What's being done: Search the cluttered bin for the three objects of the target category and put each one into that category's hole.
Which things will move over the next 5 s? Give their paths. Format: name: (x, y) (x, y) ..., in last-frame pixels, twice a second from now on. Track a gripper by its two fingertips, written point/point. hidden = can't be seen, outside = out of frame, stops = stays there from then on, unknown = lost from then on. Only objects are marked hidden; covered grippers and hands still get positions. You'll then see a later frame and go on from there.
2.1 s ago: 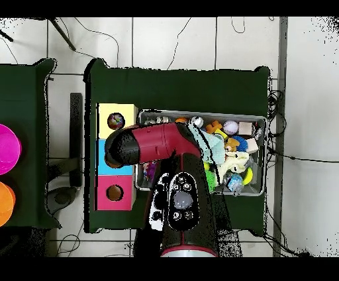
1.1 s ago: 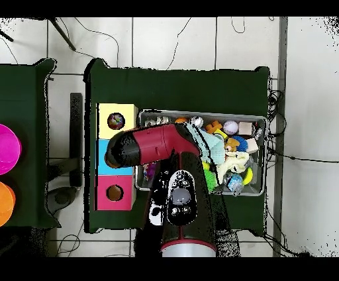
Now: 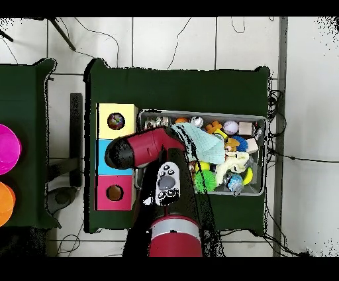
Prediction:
gripper: (148, 144)/(157, 140) (149, 146)/(158, 141) (149, 146)/(158, 141) (149, 149)/(158, 144) (149, 152)/(158, 148) (152, 156)/(160, 152) (154, 158)/(161, 153) (152, 156)/(161, 152) (149, 159)/(158, 156) (149, 164)/(158, 162) (149, 166)/(158, 163)

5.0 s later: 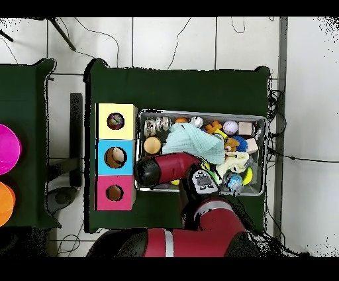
small multicolored wrapped object: hidden hidden hidden hidden (139, 202) (136, 206) (133, 208) (125, 189) hidden hidden hidden
gripper: (149, 166)/(158, 163) (151, 168)/(151, 168) (151, 169)/(151, 169) (146, 176)/(146, 176) (140, 184)/(140, 184) (137, 182)/(137, 182) (135, 180)/(135, 180) (117, 162)/(117, 162) (92, 142)/(92, 142) (104, 127)/(104, 127) (120, 120)/(120, 120)

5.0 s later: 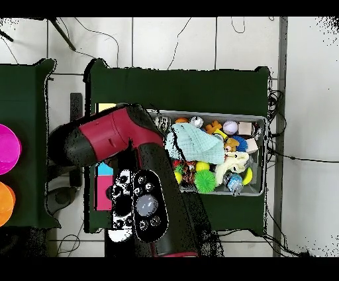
gripper: (121, 119)/(121, 119) (116, 115)/(116, 115) (110, 114)/(110, 114) (113, 112)/(113, 112) (108, 106)/(108, 106) (101, 102)/(101, 102) (102, 102)/(102, 102) (104, 103)/(104, 103) (110, 100)/(110, 100) (116, 100)/(116, 100) (119, 104)/(119, 104)

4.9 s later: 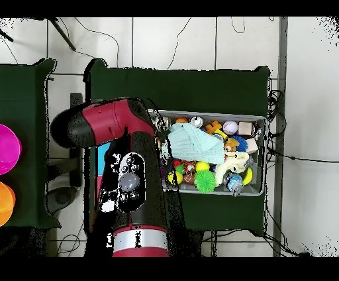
gripper: (118, 103)/(118, 103) (121, 108)/(121, 108) (121, 109)/(121, 109) (117, 111)/(117, 111) (115, 116)/(115, 116) (116, 117)/(116, 117) (120, 121)/(120, 121) (122, 122)/(122, 122) (122, 123)/(122, 123) (119, 121)/(125, 119) (118, 121)/(125, 119)

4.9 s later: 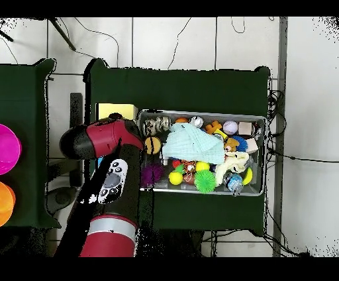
gripper: (119, 120)/(125, 119) (117, 121)/(124, 119) (114, 123)/(122, 121) (114, 124)/(122, 122) (113, 125)/(123, 123) (113, 130)/(124, 128) (121, 130)/(133, 128) (147, 124)/(159, 123) (150, 128)/(162, 126) (145, 138)/(155, 135) (154, 135)/(164, 132)

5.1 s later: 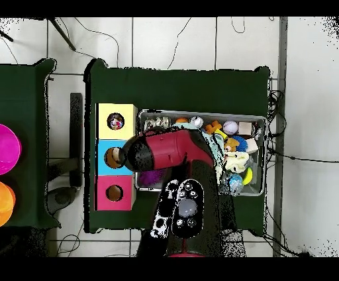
gripper: (168, 130)/(178, 128) (168, 130)/(178, 128) (158, 135)/(167, 132) (161, 134)/(171, 132) (161, 136)/(171, 135) (151, 145)/(160, 141) (153, 145)/(163, 141) (167, 145)/(177, 141) (175, 150)/(184, 146) (171, 149)/(178, 144) (172, 148)/(180, 143)

